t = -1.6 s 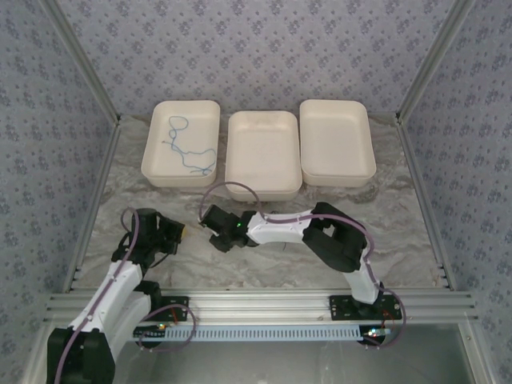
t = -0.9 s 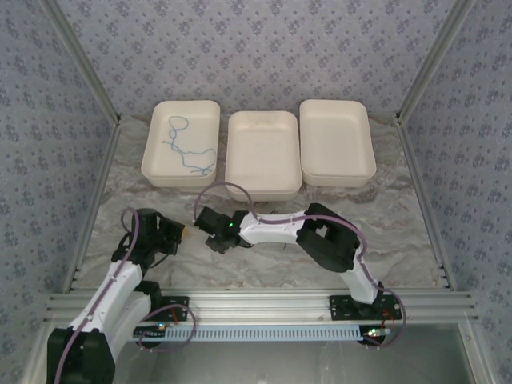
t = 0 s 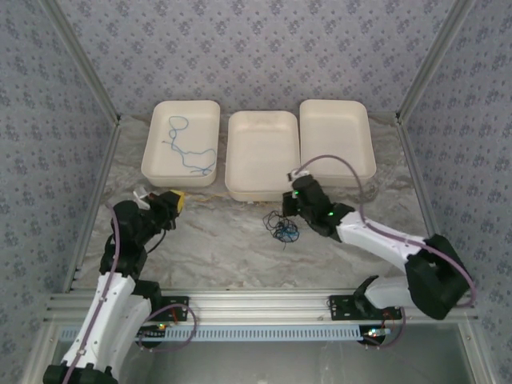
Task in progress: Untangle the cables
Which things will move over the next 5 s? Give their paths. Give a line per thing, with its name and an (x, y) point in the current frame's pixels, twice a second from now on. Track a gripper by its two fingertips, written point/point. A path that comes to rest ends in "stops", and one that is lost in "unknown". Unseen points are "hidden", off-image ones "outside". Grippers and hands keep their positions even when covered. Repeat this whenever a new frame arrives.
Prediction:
orange cable: (234, 203) (242, 185) (250, 167) (259, 150) (268, 134) (267, 123) (256, 139) (247, 152) stops
robot's left gripper: (182, 194)/(182, 194) (177, 186)/(177, 185) (187, 187)/(187, 187) (233, 173)/(233, 172) (245, 180)/(250, 167) (236, 179)/(244, 163) (216, 177)/(224, 161) (214, 183)/(223, 172) (244, 229)/(252, 226) (260, 237)/(273, 235) (259, 222)/(270, 219)
robot's right gripper: (285, 196)/(285, 196) (309, 183)/(310, 183) (315, 167)/(315, 167) (304, 113)/(304, 113) (296, 110)/(296, 110) (288, 115)/(288, 115) (270, 142)/(276, 142) (276, 140)/(287, 140) (300, 212)/(311, 212) (298, 227)/(308, 226) (297, 222)/(306, 222)

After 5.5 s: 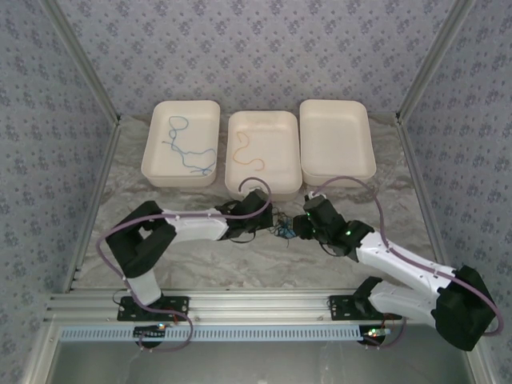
blue cable: (286, 230) (285, 219) (281, 206) (279, 205) (278, 206) (272, 206) (262, 205) (262, 206) (244, 196) (200, 189) (183, 199)
black cable: (282, 227) (282, 212) (276, 197) (274, 197) (273, 198) (267, 198) (257, 197) (257, 198) (253, 193) (245, 191) (253, 193)
black cable: (279, 223) (281, 205) (274, 189) (272, 188) (270, 190) (264, 190) (254, 188) (254, 189) (234, 183) (184, 180) (171, 194)
robot's left gripper: (268, 217)/(269, 217) (271, 197)/(272, 197) (262, 180)/(263, 180) (259, 182)/(260, 182) (260, 183)/(260, 183) (250, 180)/(251, 180) (241, 180)/(242, 180) (244, 181)/(245, 181) (220, 173)/(220, 173) (167, 175)/(167, 175) (151, 187)/(151, 187)
robot's right gripper: (297, 222)/(305, 222) (293, 213)/(306, 213) (300, 207)/(311, 207) (291, 205)/(301, 205) (285, 201)/(290, 201) (304, 195)/(304, 195) (274, 207)/(287, 202) (269, 199)/(272, 197) (290, 190)/(290, 190) (332, 186)/(333, 186) (362, 172)/(362, 172)

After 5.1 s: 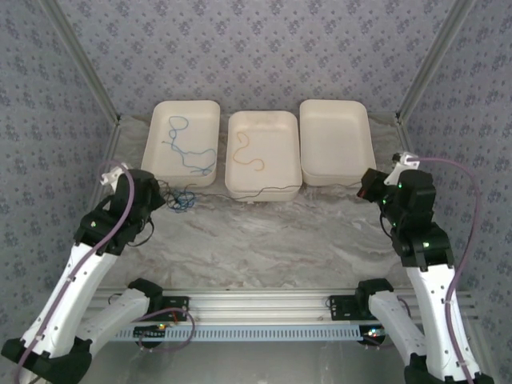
blue cable: (182, 200) (182, 202) (200, 221) (217, 239) (217, 239) (217, 239) (218, 240) (209, 233) (193, 219) (177, 206) (192, 206)
black cable: (254, 194) (260, 192) (259, 207) (256, 222) (256, 222) (256, 222) (257, 223) (258, 219) (259, 211) (260, 203) (252, 223)
black cable: (170, 196) (170, 201) (188, 226) (207, 248) (207, 248) (207, 248) (207, 248) (202, 242) (195, 232) (187, 222) (201, 219)
robot's left gripper: (146, 191)/(146, 191) (141, 199)/(141, 199) (165, 236)/(172, 230) (198, 228)/(210, 224) (202, 229)/(216, 228) (210, 224)/(223, 225) (207, 226)/(221, 228) (219, 229)/(223, 229) (179, 211)/(180, 211) (136, 200)/(137, 199) (182, 177)/(182, 177)
robot's right gripper: (368, 171)/(369, 171) (384, 162)/(384, 163) (363, 161)/(363, 161) (339, 177)/(339, 178) (340, 178)/(340, 178) (339, 178)/(339, 178) (338, 178)/(338, 178) (338, 178)/(338, 178) (370, 178)/(370, 178) (395, 178)/(395, 178) (333, 209)/(334, 209)

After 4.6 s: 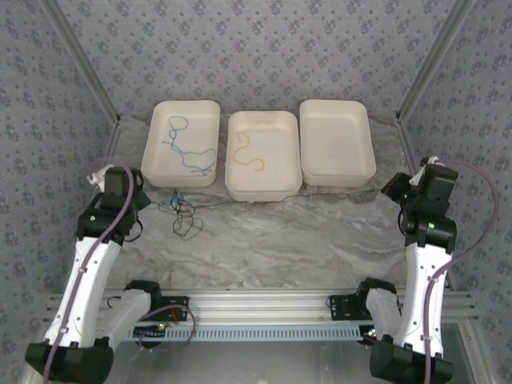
blue cable: (174, 203) (197, 207) (211, 209) (210, 210) (209, 209) (207, 206) (205, 203) (197, 206) (186, 205) (186, 206) (204, 212)
black cable: (260, 202) (250, 228) (242, 244) (240, 244) (239, 243) (264, 227) (307, 202) (338, 188) (339, 193) (335, 195) (322, 192)
black cable: (186, 220) (205, 219) (216, 220) (213, 222) (210, 221) (231, 212) (267, 196) (293, 193) (262, 207) (244, 216) (247, 216)
robot's left gripper: (128, 196)/(129, 196) (186, 177)/(186, 177) (202, 187)/(202, 187) (201, 187)/(202, 187) (201, 186)/(202, 186) (157, 193)/(158, 193) (144, 203)/(144, 202) (132, 203)/(133, 203) (101, 187)/(101, 186) (174, 163)/(175, 163) (204, 209)/(219, 205)
robot's right gripper: (396, 179)/(396, 179) (326, 217)/(330, 219) (279, 217)/(294, 209) (216, 246)/(228, 232) (206, 249)/(215, 239) (250, 221)/(251, 221) (331, 175)/(331, 175) (355, 169)/(355, 169) (366, 176)/(367, 176) (332, 188)/(332, 188) (327, 160)/(327, 160)

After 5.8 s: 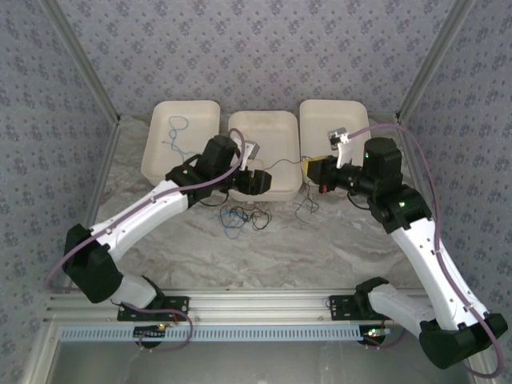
black cable: (301, 186) (305, 185) (300, 176) (288, 185) (281, 175) (288, 158) (304, 138) (321, 118) (340, 98) (333, 126) (321, 141)
robot's left gripper: (253, 177)/(270, 181) (264, 180)/(273, 183) (256, 131)/(256, 131) (232, 171)/(233, 171) (252, 132)/(253, 132) (288, 117)/(289, 117) (294, 114)/(295, 114) (271, 109)/(291, 112) (216, 164)/(236, 163) (205, 178)/(224, 175) (196, 214)/(215, 209)
robot's right gripper: (304, 164)/(304, 164) (301, 169)/(301, 168) (310, 175)/(310, 175) (293, 211)/(295, 210) (289, 197)/(307, 191) (299, 163)/(318, 155) (309, 138)/(309, 138) (341, 79)/(342, 79) (361, 63)/(361, 64) (352, 104)/(356, 106) (342, 116)/(356, 120)

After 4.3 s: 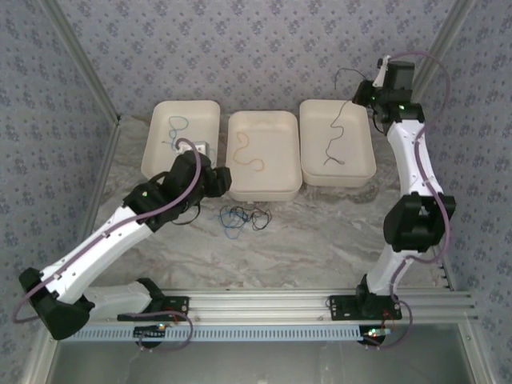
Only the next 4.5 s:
blue cable: (232, 221) (232, 221) (232, 221) (232, 221) (232, 220) (219, 211) (188, 191) (195, 185) (230, 195) (216, 212)
black cable: (341, 117) (321, 140) stops
black cable: (250, 216) (250, 216) (250, 216) (250, 216) (250, 215) (269, 210) (318, 199) (319, 199) (302, 209) (304, 212)
robot's left gripper: (205, 175)/(225, 173) (202, 198)/(221, 195) (192, 223)/(208, 214) (210, 220)/(216, 214) (213, 214)/(213, 214) (205, 209)/(205, 209) (164, 171)/(165, 171) (177, 153)/(177, 152) (199, 148)/(199, 148) (188, 201)/(188, 201)
robot's right gripper: (362, 89)/(362, 89) (342, 123)/(354, 128) (304, 154)/(319, 154) (264, 221)/(277, 218) (254, 228)/(266, 224) (264, 219)/(264, 219) (331, 201)/(331, 201) (319, 211)/(324, 212) (281, 212)/(297, 205) (253, 233)/(267, 222)

